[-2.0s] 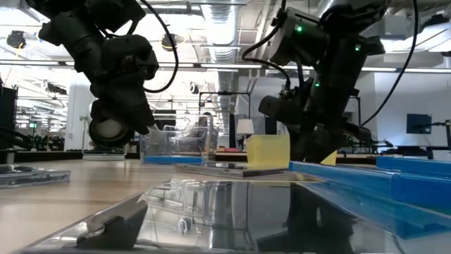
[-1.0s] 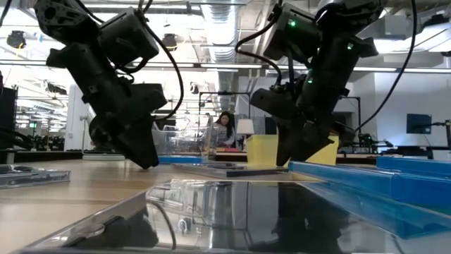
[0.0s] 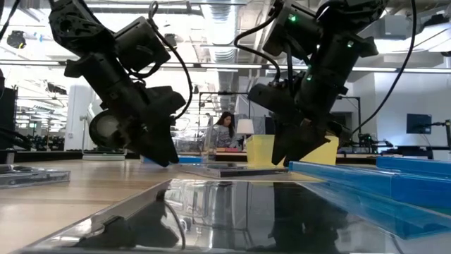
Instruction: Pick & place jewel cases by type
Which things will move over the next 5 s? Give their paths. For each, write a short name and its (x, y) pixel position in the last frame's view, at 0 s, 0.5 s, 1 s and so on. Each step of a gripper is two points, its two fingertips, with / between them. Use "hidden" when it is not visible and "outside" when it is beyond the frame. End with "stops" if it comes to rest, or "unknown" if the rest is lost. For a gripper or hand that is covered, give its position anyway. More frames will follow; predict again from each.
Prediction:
robot's left gripper: (169, 163)/(177, 160) (165, 167)/(172, 164) (162, 168)/(168, 165) (157, 170)/(163, 166) (158, 168)/(165, 164) (154, 156)/(161, 153) (155, 164)/(162, 162) (161, 169)/(168, 165) stops
robot's right gripper: (275, 163)/(284, 165) (273, 162)/(282, 165) (274, 161)/(284, 164) (275, 160)/(284, 162) (294, 170)/(300, 170) (292, 170)/(296, 171) (290, 169)/(295, 171) (285, 168)/(290, 169) (280, 166)/(285, 167) (276, 164)/(280, 165) (277, 164)/(281, 166)

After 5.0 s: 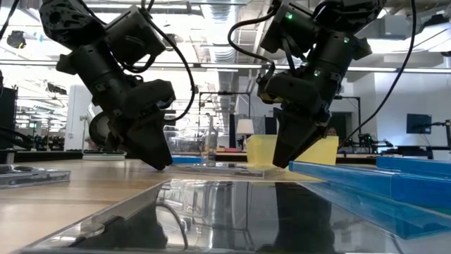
robot's left gripper: (159, 170)/(165, 166) (150, 168)/(155, 166) (174, 171)/(177, 172) (170, 174)/(171, 173) (160, 172)/(161, 171) (164, 148)/(166, 144) (165, 140)/(168, 133) (150, 145)/(154, 136) (160, 140)/(165, 128) (155, 146)/(161, 131) (150, 158)/(164, 135)
robot's right gripper: (277, 164)/(281, 166) (275, 164)/(279, 166) (276, 164)/(280, 166) (277, 164)/(281, 166) (277, 164)/(281, 166) (277, 132)/(283, 137) (289, 120)/(295, 129) (290, 130)/(299, 140) (296, 141)/(308, 154) (287, 139)/(303, 154) (275, 158)/(291, 175)

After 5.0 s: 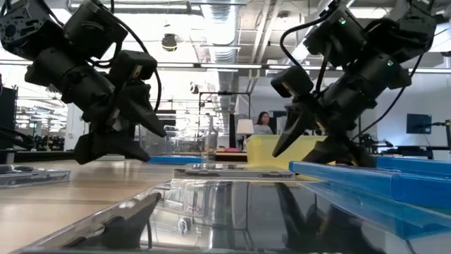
clear jewel case with black tray: (233, 171) (233, 171) (233, 171) (233, 171) (233, 171) (233, 170) (232, 170) (231, 170) (229, 170) (227, 170) (226, 163)
robot's left gripper: (150, 158)/(164, 135) (144, 164)/(149, 150) (155, 156)/(150, 156) (157, 156)/(150, 157) (168, 174)/(161, 178) (176, 176)/(168, 181) (175, 178)/(167, 182) (174, 178)/(166, 183) (171, 180)/(162, 185) (161, 184)/(153, 190) (161, 184)/(154, 189)
robot's right gripper: (275, 158)/(291, 175) (274, 158)/(291, 175) (279, 160)/(295, 178) (281, 164)/(299, 181) (287, 164)/(305, 181) (289, 164)/(305, 178) (277, 161)/(302, 184) (264, 164)/(289, 188) (258, 158)/(281, 184) (255, 152)/(276, 179) (251, 121)/(269, 150)

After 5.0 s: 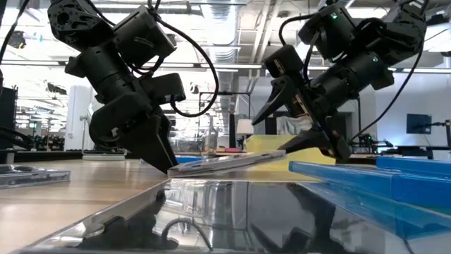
clear jewel case with black tray: (226, 163) (222, 158) (230, 165) (237, 170) (234, 170) (234, 167) (238, 162) (242, 158) (247, 159) stops
robot's left gripper: (161, 184)/(154, 189) (161, 184)/(154, 189) (162, 183)/(156, 188) (163, 183)/(158, 187) (167, 181)/(164, 185) (163, 183)/(158, 188) (152, 188)/(146, 191) (154, 187)/(151, 189) (154, 187)/(151, 189) (155, 175)/(153, 169) (144, 175)/(144, 162)
robot's right gripper: (251, 121)/(269, 150) (252, 114)/(269, 145) (248, 79)/(261, 112) (267, 130)/(287, 154) (264, 158)/(288, 181) (252, 147)/(274, 172) (246, 117)/(267, 151) (230, 102)/(247, 134) (239, 116)/(258, 147) (241, 117)/(258, 147) (246, 128)/(256, 144)

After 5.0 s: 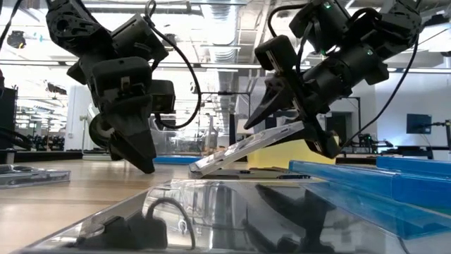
clear jewel case with black tray: (246, 158) (244, 155) (243, 152) (242, 151) (244, 153) (246, 154) (247, 157) (247, 161) (247, 164) (248, 168) (249, 171)
robot's left gripper: (144, 175)/(144, 162) (151, 171)/(152, 157) (152, 171)/(153, 157) (154, 170)/(156, 156) (154, 170)/(156, 156) (155, 170)/(157, 156) (155, 170)/(157, 157) (161, 167)/(163, 154) (160, 171)/(164, 161) (160, 171)/(163, 161) (151, 175)/(156, 163)
robot's right gripper: (246, 128)/(256, 144) (239, 116)/(247, 130) (239, 115)/(246, 130) (236, 106)/(241, 118) (236, 105)/(241, 117) (244, 121)/(252, 134) (260, 122)/(278, 143) (264, 97)/(277, 114) (259, 129)/(272, 145) (264, 137)/(278, 151) (301, 162)/(318, 174)

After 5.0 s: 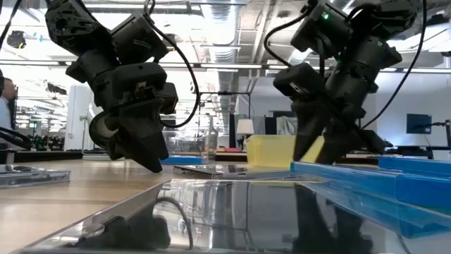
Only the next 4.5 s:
clear jewel case with black tray: (249, 171) (249, 171) (250, 171) (250, 171) (251, 171) (252, 171) (252, 171) (252, 170) (254, 168) (259, 164)
blue translucent case: (387, 181) (387, 181) (387, 181) (387, 181) (391, 182) (399, 186) (400, 186) stops
blue translucent case: (428, 166) (428, 166) (428, 166) (428, 166) (430, 166) (434, 167) stops
robot's left gripper: (151, 175)/(156, 163) (158, 174)/(164, 163) (164, 179)/(160, 176) (169, 186)/(162, 189) (171, 186)/(164, 189) (172, 185)/(168, 187) (185, 176)/(183, 177) (192, 163)/(191, 163) (194, 160)/(193, 160) (203, 150)/(202, 148)
robot's right gripper: (298, 161)/(315, 173) (302, 165)/(319, 178) (308, 166)/(322, 178) (312, 168)/(322, 178) (307, 166)/(316, 176) (304, 166)/(313, 175) (298, 163)/(307, 172) stops

